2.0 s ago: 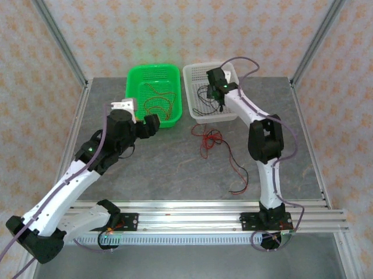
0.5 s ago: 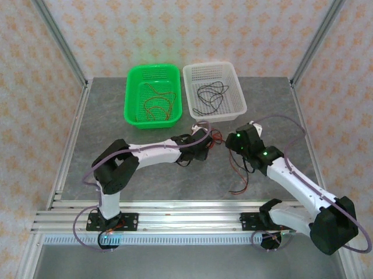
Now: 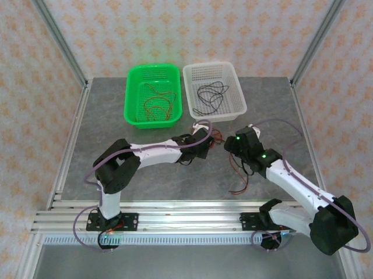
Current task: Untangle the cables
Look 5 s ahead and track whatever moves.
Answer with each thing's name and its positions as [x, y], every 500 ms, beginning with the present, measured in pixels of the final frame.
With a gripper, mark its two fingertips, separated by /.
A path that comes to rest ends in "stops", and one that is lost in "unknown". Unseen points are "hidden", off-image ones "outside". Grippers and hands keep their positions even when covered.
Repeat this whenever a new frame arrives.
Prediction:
red cable: [205, 137] [202, 136] [198, 133] [186, 127] [170, 134] [169, 135] [169, 135] [169, 135] [167, 135] hidden hidden
red cable: [210, 141] [205, 139] [202, 137] [197, 132] [174, 147] stops
red cable: [230, 161] [226, 160] [224, 159] [216, 154] [192, 150] [191, 151] [191, 151] [191, 148] [192, 151] [193, 152] [194, 153]
black cable: [230, 160] [226, 160] [224, 159] [216, 153] [197, 153] [195, 154] [195, 154] [195, 152] [199, 155] [199, 157] [199, 159]
robot's left gripper: [200, 145]/[200, 145] [197, 131]/[197, 131] [193, 126]/[193, 126] [179, 120]/[179, 120] [170, 123]/[170, 123] [171, 124]/[171, 124] [173, 125]/[173, 125] [176, 125]/[176, 125] [177, 120]/[177, 120] [169, 106]/[169, 106] [150, 77]/[150, 77]
robot's right gripper: [230, 142]/[242, 148] [224, 149]/[234, 153] [221, 157]/[226, 159] [217, 150]/[220, 150] [202, 141]/[207, 139] [184, 139]/[191, 141] [174, 140]/[181, 143] [167, 134]/[173, 137] [172, 141]/[176, 142] [177, 143]/[180, 144] [177, 144]/[181, 145]

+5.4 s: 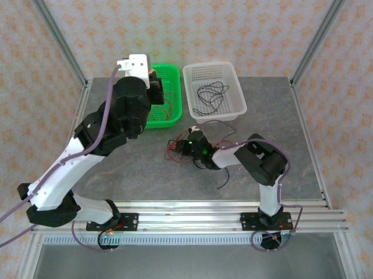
red cable: hidden hidden [147, 91] [149, 94] [151, 101] [154, 107] stops
robot's left gripper: [149, 71]/[149, 71] [145, 56]/[145, 56] [145, 61]/[145, 61] [157, 82]/[157, 82] [157, 100]/[163, 99] [154, 98]/[167, 96] [147, 100]/[160, 97] [140, 118]/[152, 114] [140, 120]/[153, 116] [145, 133]/[157, 129] [156, 148]/[166, 147]
robot's right gripper: [178, 145]/[182, 146] [183, 143]/[191, 144] [194, 139]/[201, 140] [204, 143]/[212, 145] [207, 145]/[215, 147] [208, 147]/[216, 149] [197, 151]/[204, 154] [185, 144]/[191, 150] [179, 142]/[182, 146] [179, 138]/[179, 138] [177, 126]/[177, 126]

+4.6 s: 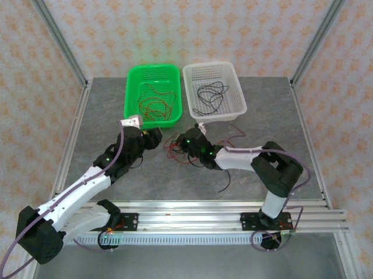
red cable: [175, 147] [175, 141] [174, 137] [173, 131] [176, 126] [195, 125] [196, 130] [187, 141] [184, 146] stops
red cable: [196, 153] [193, 149] [190, 146] [186, 144] [180, 144] [177, 149] [180, 151] [185, 152] [187, 153] stops
black cable: [200, 160] [197, 156] [195, 153] [188, 150] [184, 147] [194, 143] [198, 147] [201, 153] [205, 153] [204, 152] [201, 151]
robot's left gripper: [145, 132]/[157, 129] [155, 148]/[166, 147] [160, 145]/[171, 144] [156, 138]/[168, 136] [154, 138]/[157, 138] [150, 144]/[150, 144] [151, 149]/[158, 147] [158, 146]/[169, 146] [166, 146]/[176, 148] [173, 149]/[183, 152] [171, 145]/[182, 147]
robot's right gripper: [179, 138]/[179, 138] [177, 126]/[177, 126] [175, 129]/[175, 129] [175, 128]/[175, 128] [185, 127]/[185, 127] [208, 118]/[208, 118] [209, 122]/[209, 122] [190, 139]/[190, 139] [183, 146]/[183, 146] [182, 148]/[182, 148] [181, 150]/[181, 150]

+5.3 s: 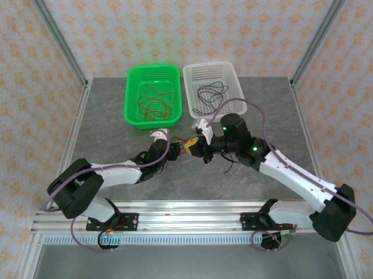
red cable: [187, 144] [190, 126] [193, 107] [183, 95] [161, 97] [152, 103] [151, 108] [151, 111] [150, 112] [150, 107] [151, 103]
black cable: [200, 150] [196, 150] [192, 151] [189, 151] stops
robot's left gripper: [167, 143]/[177, 143] [158, 152]/[168, 152] [155, 137]/[170, 136] [137, 134]/[153, 132] [128, 137]/[145, 133] [125, 136]/[141, 131] [125, 137]/[141, 132] [122, 137]/[138, 131] [121, 135]/[137, 129] [120, 136]/[136, 129] [131, 138]/[147, 133]
robot's right gripper: [185, 147]/[185, 147] [195, 129]/[195, 129] [202, 99]/[202, 99] [181, 75]/[181, 75] [152, 74]/[152, 74] [147, 94]/[152, 93] [150, 98]/[158, 96] [155, 108]/[160, 106] [143, 119]/[145, 118] [155, 111]/[155, 111] [154, 102]/[157, 101]

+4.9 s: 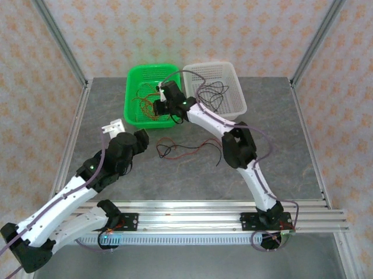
black cable: [189, 151] [189, 151] [188, 150] [188, 148] [188, 146] [189, 146] [188, 144] [188, 139] [182, 129] [179, 110] [184, 86]
robot's left gripper: [125, 137]/[141, 131] [143, 148]/[158, 145] [151, 151]/[163, 150] [158, 146]/[158, 146] [161, 135]/[161, 135] [167, 136]/[167, 136] [167, 133]/[167, 133] [168, 128]/[168, 128] [168, 113]/[168, 113] [165, 89]/[165, 89] [171, 62]/[171, 62]
robot's right gripper: [155, 107]/[155, 107] [171, 98]/[177, 98] [193, 115]/[198, 115] [198, 131]/[203, 131] [189, 138]/[195, 140] [172, 132]/[181, 131] [171, 138]/[180, 137] [181, 137]/[189, 137] [197, 148]/[204, 149] [200, 149]/[206, 151] [201, 146]/[208, 147]

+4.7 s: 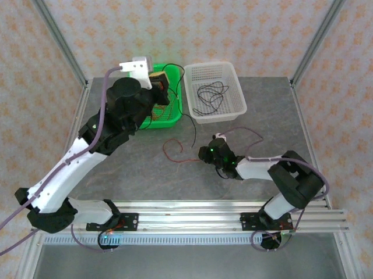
black cable: [178, 100] [187, 76] [194, 58] [204, 65] [212, 86] [214, 98] stops
robot's left gripper: [163, 74]/[163, 74] [179, 49]/[179, 49] [181, 26]/[181, 26] [199, 36]/[199, 36] [208, 63]/[208, 63] [209, 89]/[210, 90] [206, 85]/[217, 87] [210, 78]/[222, 80] [180, 97]/[194, 99] [159, 109]/[174, 110] [148, 113]/[164, 113]
robot's right gripper: [202, 151]/[208, 152] [202, 147]/[210, 148] [204, 155]/[211, 155] [206, 156]/[213, 156] [209, 160]/[216, 161] [210, 160]/[217, 162] [211, 161]/[218, 163] [219, 160]/[228, 162] [224, 157]/[233, 159] [222, 156]/[229, 156] [226, 155]/[226, 155]

